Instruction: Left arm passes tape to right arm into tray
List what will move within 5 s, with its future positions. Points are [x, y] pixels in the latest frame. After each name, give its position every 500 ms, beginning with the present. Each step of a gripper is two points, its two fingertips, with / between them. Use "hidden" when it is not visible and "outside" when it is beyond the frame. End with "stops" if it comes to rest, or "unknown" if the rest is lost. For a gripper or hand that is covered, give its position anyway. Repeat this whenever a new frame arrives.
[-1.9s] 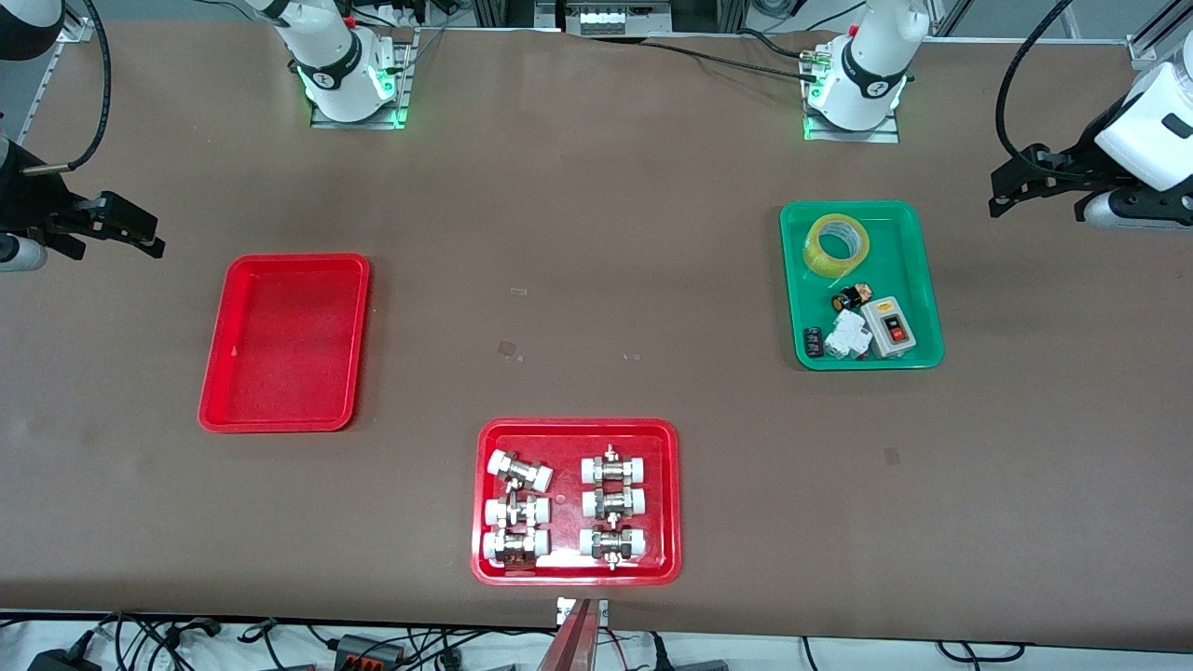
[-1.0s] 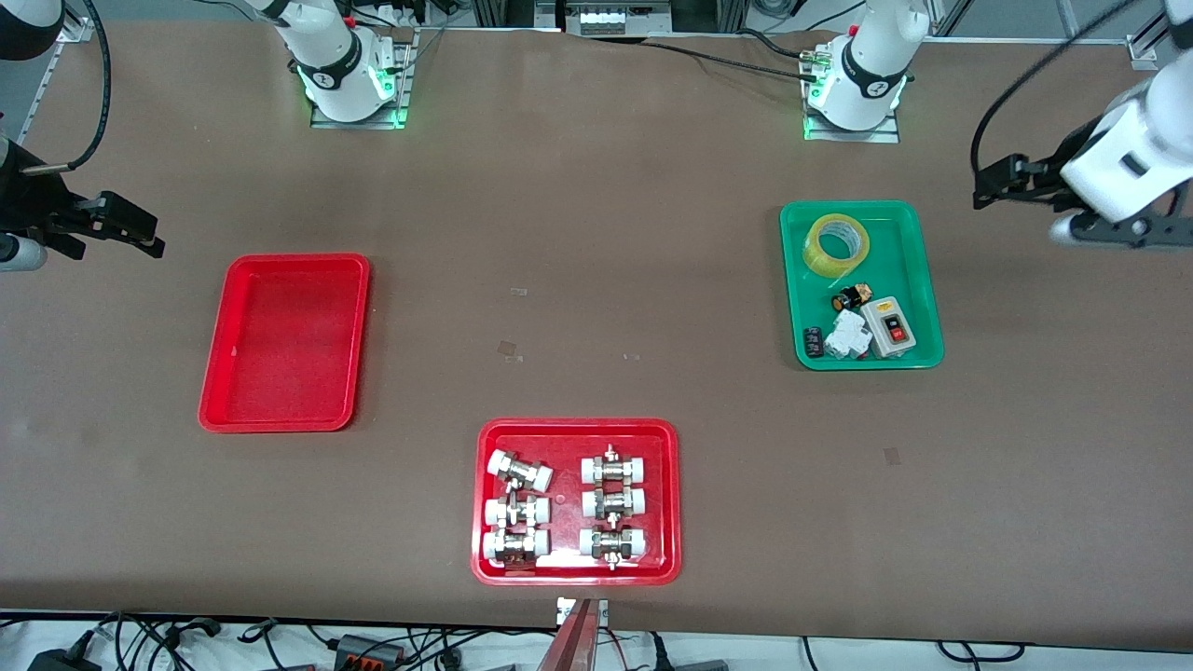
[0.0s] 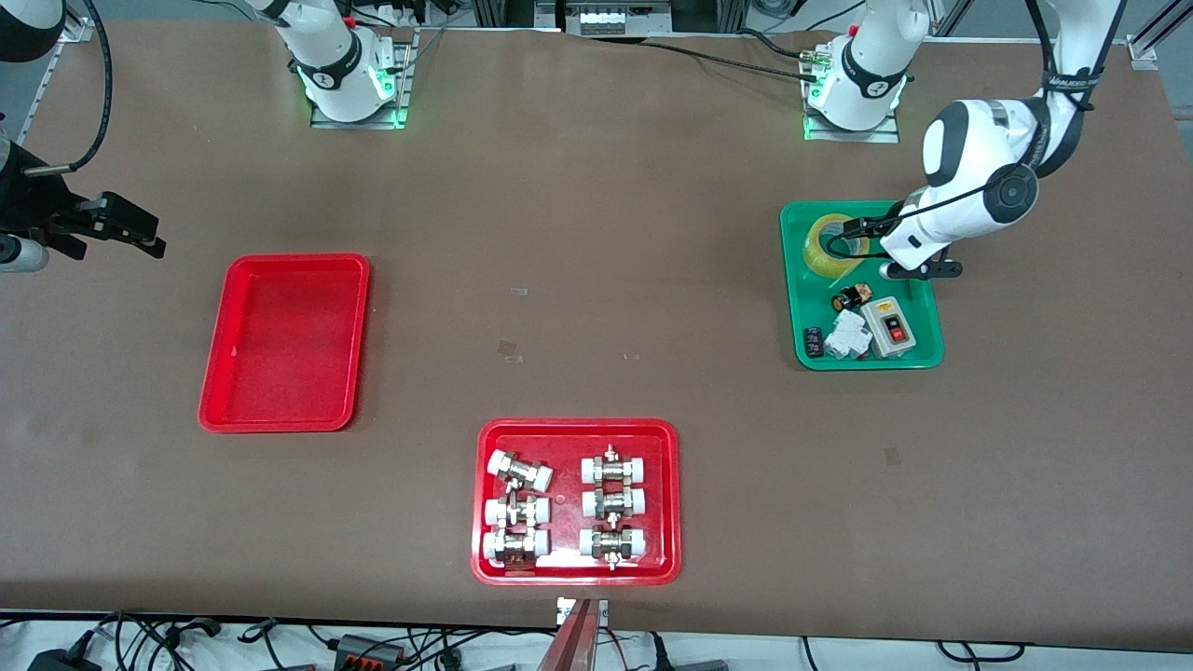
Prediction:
yellow tape roll: [835, 244] [834, 243] [833, 242] [728, 209] [616, 173] [526, 147] [525, 163] [524, 179] [525, 192] stops
robot's left gripper: [849, 235]/[895, 233] [845, 237]/[874, 235] [853, 239]/[864, 239] [846, 234]/[857, 235] [681, 165]/[694, 168] [542, 150]/[555, 153] [545, 194]/[556, 195] [544, 194]/[556, 195] stops
robot's right gripper: [84, 252]/[158, 251] [85, 253]/[158, 251] [84, 253]/[158, 251] [84, 253]/[157, 251] [77, 248]/[151, 247] [119, 254]/[189, 250] [289, 249]/[340, 227] [422, 227]/[466, 214] [468, 215]/[512, 206] [471, 204]/[517, 194] [471, 205]/[519, 194]

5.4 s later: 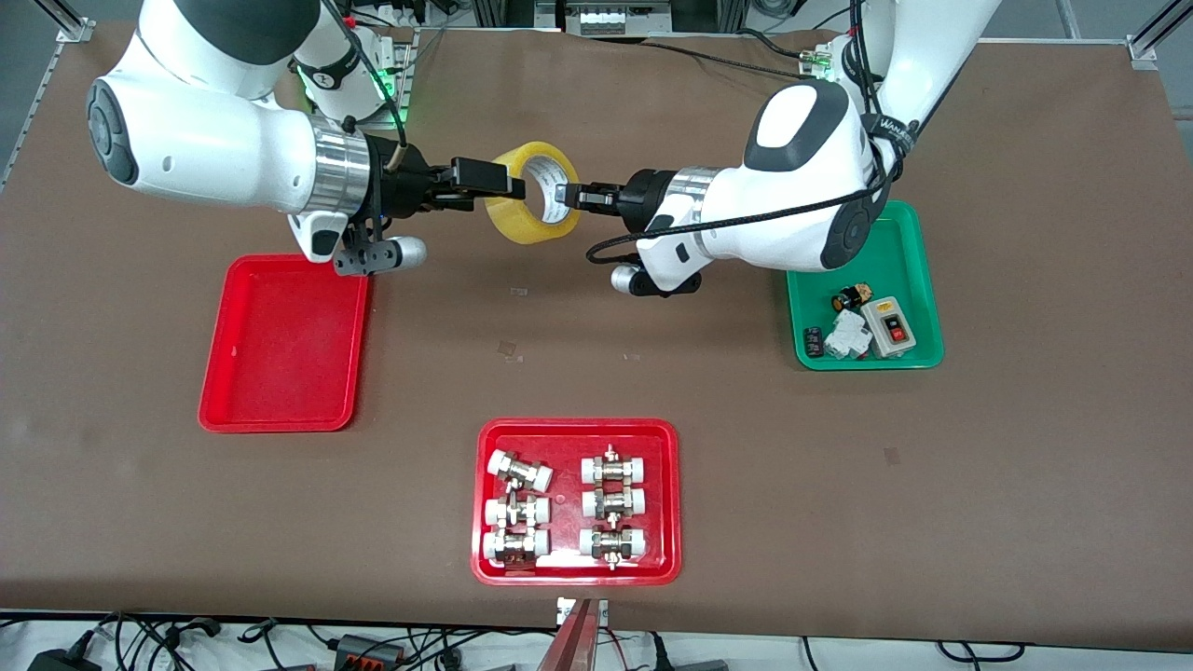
yellow tape roll: [533, 192] [533, 192] [533, 192] [533, 192] [533, 198] [429, 256] [311, 320] [299, 329] [302, 330] [284, 329] [279, 334]
robot's left gripper: [556, 193]/[568, 195] [557, 193]/[569, 194] [558, 193]/[570, 194] [558, 192]/[569, 193] [565, 189]/[597, 192] [721, 250]/[771, 252] [851, 257]/[909, 283] [921, 189]/[991, 216] [969, 204]/[1045, 229] [1000, 218]/[1082, 231] [1003, 218]/[1085, 226]
robot's right gripper: [474, 203]/[523, 191] [482, 198]/[531, 185] [481, 199]/[529, 187] [499, 196]/[526, 189] [497, 202]/[525, 194] [428, 272]/[451, 268] [282, 324]/[292, 326] [270, 333]/[278, 331] [274, 335]/[281, 332] [264, 336]/[278, 329] [245, 339]/[272, 330]

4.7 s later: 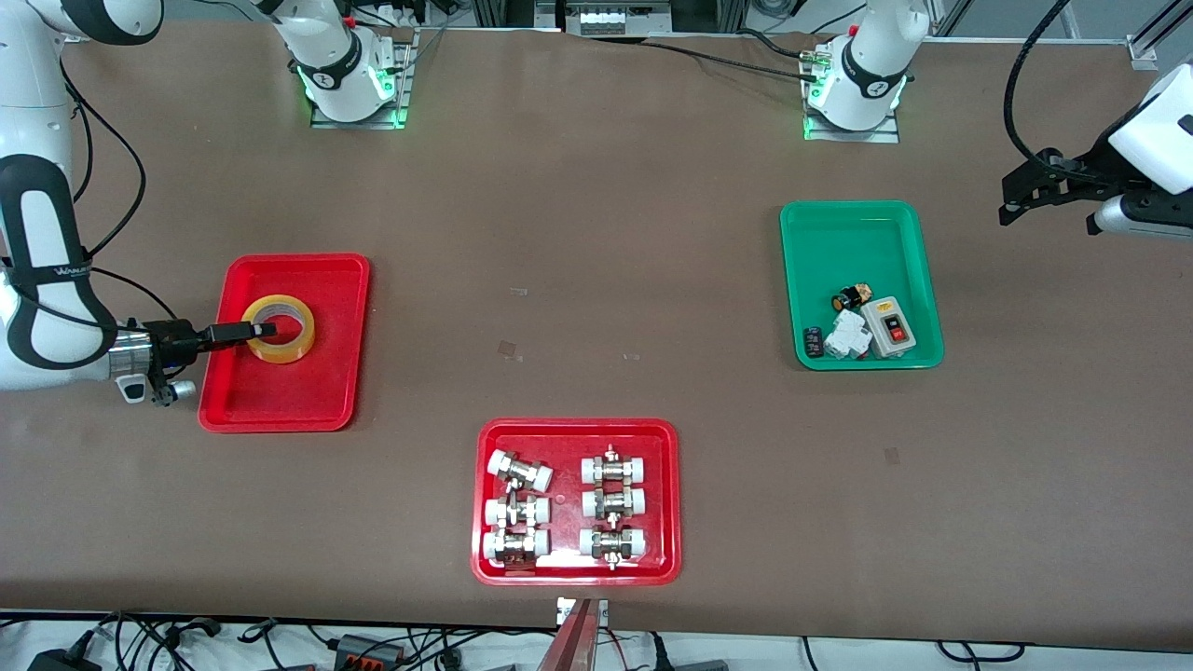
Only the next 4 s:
robot's right gripper: [255, 337]/[274, 329] [240, 342]/[272, 334] [191, 347]/[247, 342] [104, 309]/[174, 309] [53, 316]/[130, 319] [48, 303]/[126, 306] [80, 260]/[154, 263] stops

